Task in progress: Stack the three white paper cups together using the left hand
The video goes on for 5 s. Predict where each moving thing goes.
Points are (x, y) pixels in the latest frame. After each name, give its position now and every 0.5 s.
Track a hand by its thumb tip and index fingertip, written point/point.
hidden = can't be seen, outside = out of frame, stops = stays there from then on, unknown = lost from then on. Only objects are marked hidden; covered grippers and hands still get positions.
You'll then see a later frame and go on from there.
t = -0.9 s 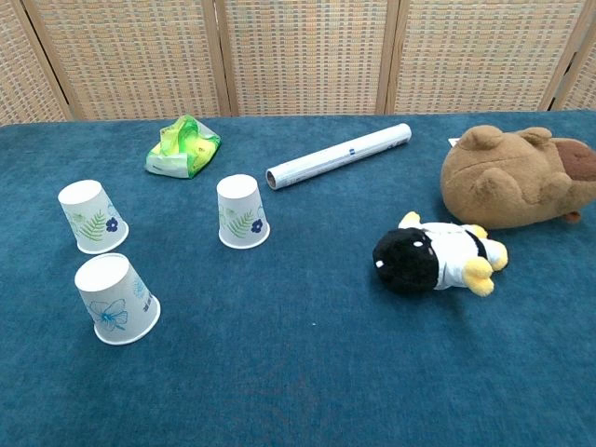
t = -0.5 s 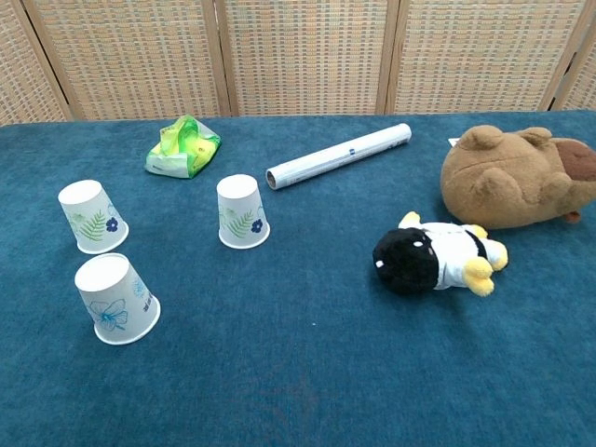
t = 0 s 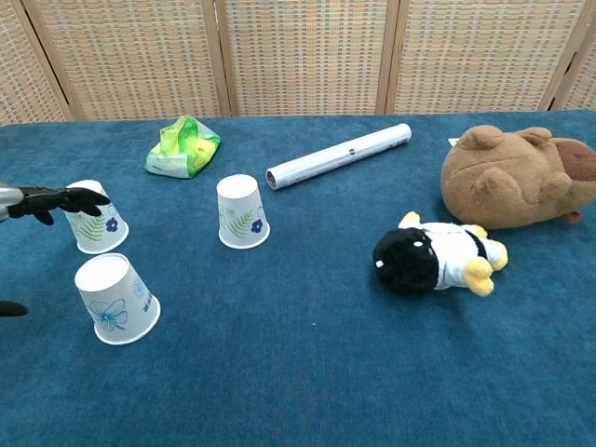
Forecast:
white paper cup with blue hibiscus print: (118, 299) (120, 299) (127, 296) (137, 194) (187, 143) (218, 156) (236, 175) (242, 207) stops
black and silver five-fingered robot hand: (26, 310)/(109, 201) (89, 307)/(146, 240) (101, 308)/(140, 260) (113, 206)/(143, 155) (170, 152)/(188, 102) (202, 164)/(217, 117) (207, 169)/(229, 114) (140, 167)/(172, 72) (41, 217)/(74, 131) (74, 223)/(105, 169) (87, 210)/(101, 177)

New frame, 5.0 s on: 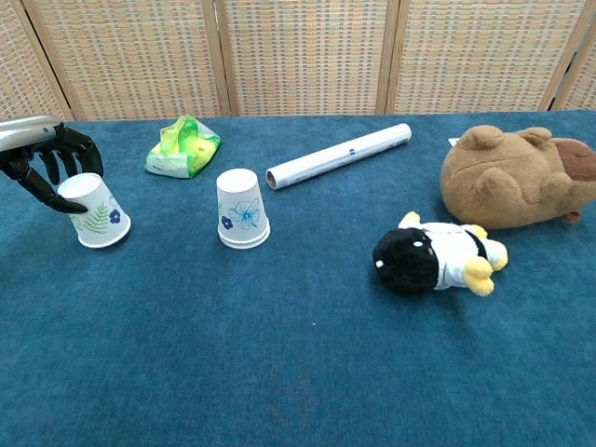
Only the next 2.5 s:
white paper cup with green fern print: (95, 210) (117, 119) (212, 135) (225, 153) (237, 177) (241, 201)
black and silver five-fingered robot hand: (87, 210)/(101, 177) (103, 116)/(117, 76) (203, 128)/(215, 93) (213, 139)/(226, 94) (206, 125)/(225, 34) outside

